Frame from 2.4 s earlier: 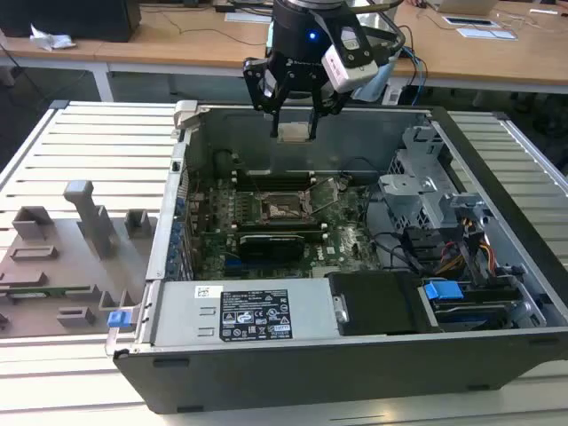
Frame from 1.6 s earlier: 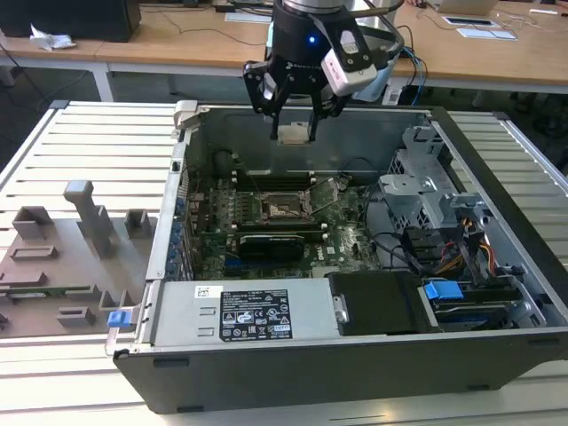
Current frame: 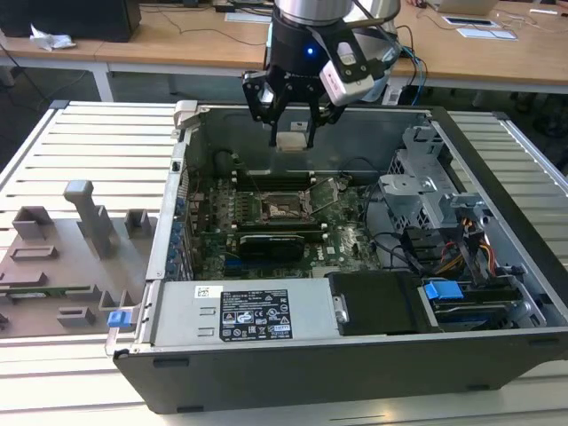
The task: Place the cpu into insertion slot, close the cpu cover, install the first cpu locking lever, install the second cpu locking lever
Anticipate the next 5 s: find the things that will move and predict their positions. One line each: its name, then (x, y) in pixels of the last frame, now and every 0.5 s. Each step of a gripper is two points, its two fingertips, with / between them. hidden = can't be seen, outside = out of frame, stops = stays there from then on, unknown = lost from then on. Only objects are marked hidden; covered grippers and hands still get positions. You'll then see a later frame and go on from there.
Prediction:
silver CPU chip: (291, 141) (291, 143) (291, 145) (290, 147) (290, 149) (290, 151) (290, 153) (290, 155) (289, 156) stops
gripper: (306, 147)/(275, 146) (306, 148)/(275, 148) (305, 150)/(275, 150) (305, 153)/(275, 152) (305, 155)/(275, 154) (304, 156)/(275, 156) (304, 158)/(275, 157) (304, 159)/(274, 158) (304, 160)/(274, 160) (304, 162)/(274, 162) (303, 165)/(274, 164)

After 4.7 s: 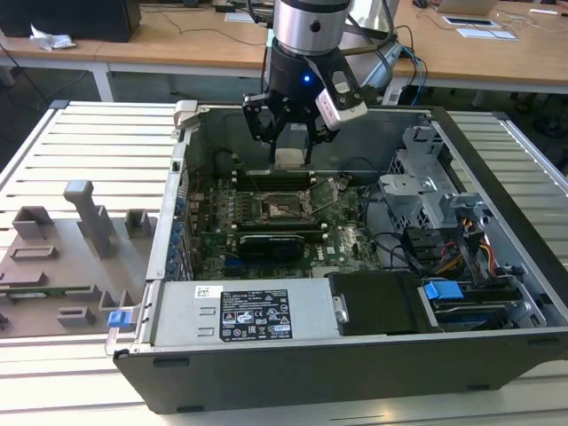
silver CPU chip: (289, 159) (289, 161) (289, 163) (288, 165) (288, 167) (288, 170) (288, 173) (288, 175) (288, 178) stops
gripper: (304, 163)/(274, 163) (303, 166)/(274, 166) (303, 168)/(274, 168) (303, 170)/(274, 169) (303, 171)/(274, 171) (302, 174)/(274, 174) (302, 176)/(273, 176) (302, 179)/(273, 178) (301, 181)/(273, 181) (301, 185)/(273, 184) (300, 186)/(273, 186)

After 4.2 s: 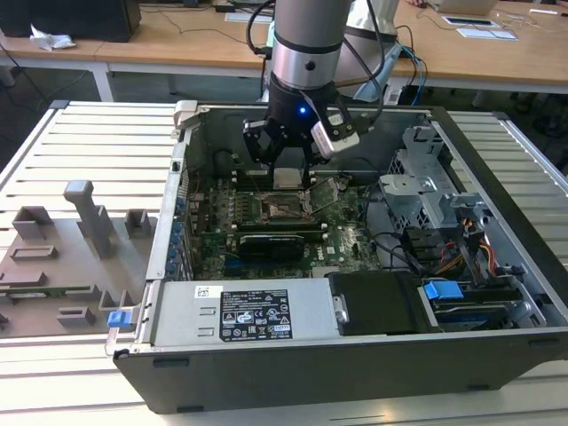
gripper: (301, 182)/(273, 182) (301, 186)/(273, 186) (301, 186)/(273, 186) (301, 187)/(274, 185) (302, 189)/(275, 185) (303, 189)/(276, 184) stops

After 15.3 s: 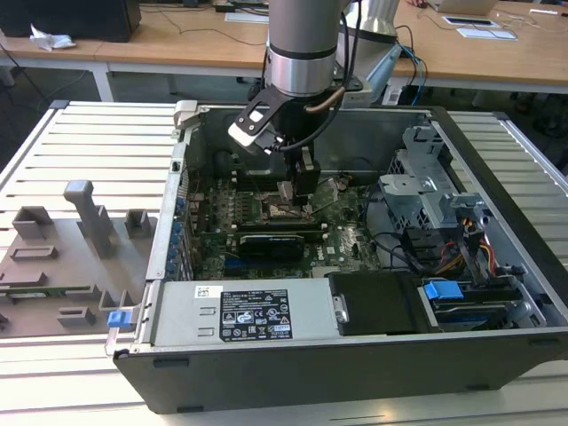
gripper: (299, 205)/(294, 185) (299, 205)/(294, 186) (298, 205)/(295, 186) (298, 206)/(295, 186) (298, 206)/(295, 186) (297, 203)/(295, 184) (296, 193)/(293, 175) stops

